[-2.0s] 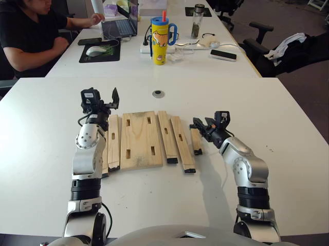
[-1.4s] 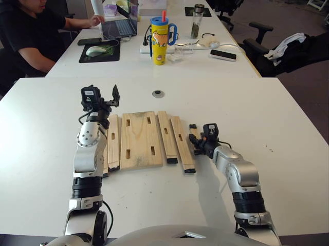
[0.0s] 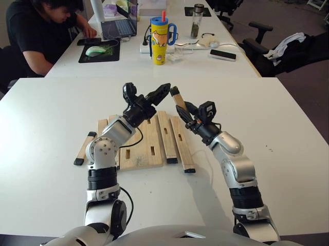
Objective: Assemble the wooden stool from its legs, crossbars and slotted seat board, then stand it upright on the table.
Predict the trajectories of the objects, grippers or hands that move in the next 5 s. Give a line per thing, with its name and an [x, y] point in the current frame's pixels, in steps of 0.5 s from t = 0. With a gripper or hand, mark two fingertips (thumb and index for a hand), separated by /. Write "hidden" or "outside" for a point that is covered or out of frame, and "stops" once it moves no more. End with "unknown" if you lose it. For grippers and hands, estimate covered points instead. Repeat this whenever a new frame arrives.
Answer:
short wooden crossbar: [181, 104] [179, 106] [174, 106] [169, 105] [146, 105] [107, 112] [104, 119] [100, 127] [103, 128] [106, 127] [110, 126]
left gripper: [168, 84]/[171, 85] [169, 83]/[176, 87] [167, 86]/[171, 87] [160, 85]/[164, 86] [133, 86]/[137, 87] [91, 96]/[95, 96] [88, 103]/[92, 103] [84, 111]/[88, 111] [90, 113]/[94, 113] [97, 114]/[103, 113] [104, 112]/[110, 111]
right gripper: [176, 105]/[185, 101] [170, 104]/[179, 99] [168, 107]/[177, 102] [169, 110]/[177, 104] [177, 114]/[185, 107] [197, 111]/[206, 108] [197, 111]/[205, 108] [196, 111]/[205, 108] [193, 112]/[201, 109] [189, 114]/[197, 111] [186, 113]/[195, 109]
hand on the right: [88, 36]/[94, 37] [89, 35]/[95, 36] [87, 33]/[92, 33] [82, 29]/[87, 29] outside outside outside outside outside outside outside

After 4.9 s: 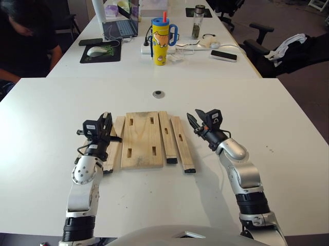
short wooden crossbar: [110, 126] [110, 126] [110, 126] [110, 126] [110, 125] [109, 125] [109, 125] [109, 125] [109, 125] [109, 125] [128, 103]
long wooden leg: [114, 144] [114, 143] [114, 143] [114, 143] [114, 143] [115, 142] [115, 142] [115, 141] [115, 141] [115, 141] [137, 122]
left gripper: [104, 113]/[110, 113] [100, 105]/[111, 106] [97, 49]/[103, 49] [100, 63]/[106, 63] [103, 78]/[108, 78] [88, 52]/[92, 51] [99, 78]/[103, 77] [86, 86]/[97, 87] [90, 99]/[102, 100] [100, 117]/[110, 116] [119, 90]/[126, 92]
right gripper: [187, 113]/[195, 109] [186, 114]/[194, 110] [184, 112]/[192, 109] [184, 112]/[193, 108] [184, 111]/[193, 108] [185, 112]/[193, 109] [184, 112]/[192, 109] [184, 113]/[193, 110] [183, 114]/[191, 111] [181, 115]/[189, 112] [186, 112]/[193, 111]

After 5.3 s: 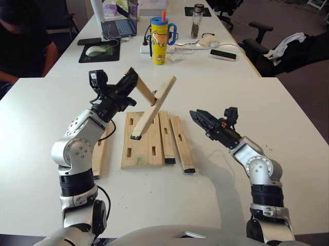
short wooden crossbar: [142, 87] [164, 90] [175, 93] [175, 96] [175, 99] [184, 104] [179, 88] [164, 101] [148, 115] [142, 118] [137, 120]
long wooden leg: [154, 108] [180, 114] [191, 121] [191, 124] [192, 125] [204, 125] [201, 108] [187, 114] [173, 120] [168, 121] [164, 121]
slotted wooden seat board: [142, 140] [142, 140] [142, 140] [142, 140] [142, 140] [142, 140] [143, 140] [143, 137] [143, 134] [141, 132] [140, 130]
left gripper: [132, 70]/[137, 74] [153, 67]/[158, 72] [161, 69]/[168, 74] [161, 70]/[167, 74] [157, 66]/[163, 66] [128, 82]/[132, 88] [152, 146]/[153, 170] [150, 144]/[151, 167] [148, 142]/[149, 164] [147, 143]/[150, 164] [145, 142]/[151, 162]
right gripper: [190, 111]/[197, 110] [205, 103]/[215, 99] [203, 101]/[217, 97] [203, 101]/[214, 100] [205, 101]/[211, 101] [215, 104]/[219, 105] [211, 87]/[213, 89] [192, 94]/[194, 100] [174, 101]/[174, 111] [166, 104]/[165, 117] [160, 106]/[159, 119]

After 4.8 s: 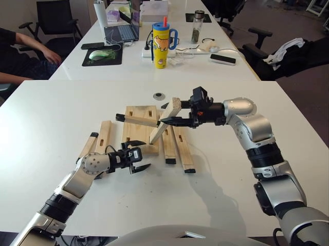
short wooden crossbar: [138, 120] [137, 119] [136, 117] [134, 116] [132, 114] [128, 113] [123, 112] [130, 113] [133, 115] stops
long wooden leg: [164, 122] [163, 121] [162, 119] [159, 118] [156, 116] [152, 114] [146, 110] [154, 111] [157, 114] stops
slotted wooden seat board: [140, 130] [139, 129] [139, 129] [138, 127] [137, 126] [135, 123] [133, 119] [137, 120] stops
left gripper: [147, 143]/[151, 164] [142, 140]/[150, 158] [137, 137]/[148, 152] [137, 136]/[149, 150] [137, 135]/[149, 148] [137, 133]/[149, 145] [135, 128]/[146, 142] [139, 130]/[152, 143] [142, 132]/[155, 145] stops
right gripper: [161, 107]/[160, 120] [160, 105]/[159, 118] [159, 104]/[158, 116] [156, 103]/[155, 115] [153, 101]/[151, 113] [151, 103]/[149, 115] [159, 104]/[158, 115] [175, 52]/[182, 47] [157, 24]/[163, 21] [170, 64]/[172, 62] [186, 115]/[190, 114]

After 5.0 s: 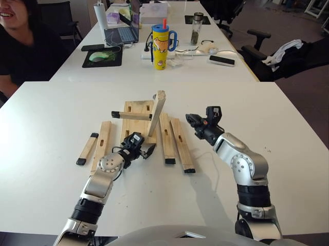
short wooden crossbar: [132, 116] [131, 115] [131, 115] [131, 115] [132, 115] [132, 115] [132, 115] [134, 114] [138, 113] [143, 112] [144, 112]
long wooden leg: [156, 114] [156, 113] [156, 113] [156, 113] [157, 113] [157, 113] [157, 113] [159, 112] [164, 109] [168, 107] [169, 106]
long wooden leg: [167, 138] [167, 138] [167, 137] [169, 137] [175, 130] [182, 115] [191, 113] [193, 109] [200, 77] [208, 39] [160, 71]
long wooden leg: [182, 145] [182, 144] [184, 144] [189, 144] [190, 144] stops
left gripper: [141, 133]/[156, 145] [141, 133]/[156, 143] [140, 133]/[156, 142] [141, 132]/[156, 142] [141, 129]/[157, 142] [138, 125]/[154, 139] [105, 118]/[122, 132] [106, 122]/[120, 138] [102, 113]/[118, 125] [94, 100]/[113, 108] [99, 78]/[111, 83]
right gripper: [186, 115]/[190, 114] [174, 129]/[181, 127] [164, 140]/[175, 138] [163, 143]/[173, 141] [171, 137]/[180, 135] [177, 123]/[187, 122] [186, 121]/[196, 120] [187, 117]/[198, 116] [193, 89]/[203, 89] [200, 54]/[210, 56] [166, 109]/[177, 99]

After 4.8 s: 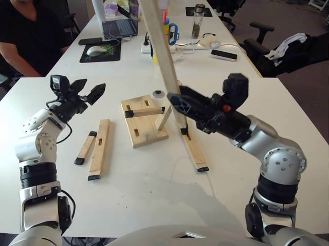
long wooden leg: [163, 54] [155, 97] [159, 97] [161, 104] [160, 116] [160, 122] [152, 136] [122, 124] [116, 111] [115, 110] [114, 108]
left gripper: [87, 79]/[105, 84] [117, 76]/[120, 82] [135, 86]/[136, 89] [140, 85]/[144, 89] [150, 89]/[150, 95] [153, 97]/[153, 102] [142, 114]/[143, 117] [113, 105]/[115, 110] [111, 94]/[114, 103] stops
right gripper: [167, 95]/[179, 86] [165, 129]/[173, 118] [172, 128]/[178, 117] [173, 133]/[178, 122] [175, 142]/[177, 129] [176, 147]/[178, 134] [180, 143]/[177, 132] [157, 139]/[164, 132] [150, 141]/[160, 136] [150, 139]/[160, 134] [149, 135]/[159, 131]
hand on the left: outside outside outside [40, 76]/[40, 78] [38, 73]/[39, 77] [32, 71]/[34, 76] [32, 72]/[34, 77] [32, 74]/[34, 77] [34, 74]/[35, 77] [27, 74]/[28, 78] [22, 75]/[20, 79]
hand on the right: outside outside [28, 63]/[33, 65] [57, 50]/[61, 52] [45, 61]/[49, 64] [40, 75]/[43, 77] outside outside outside outside [42, 75]/[44, 77]

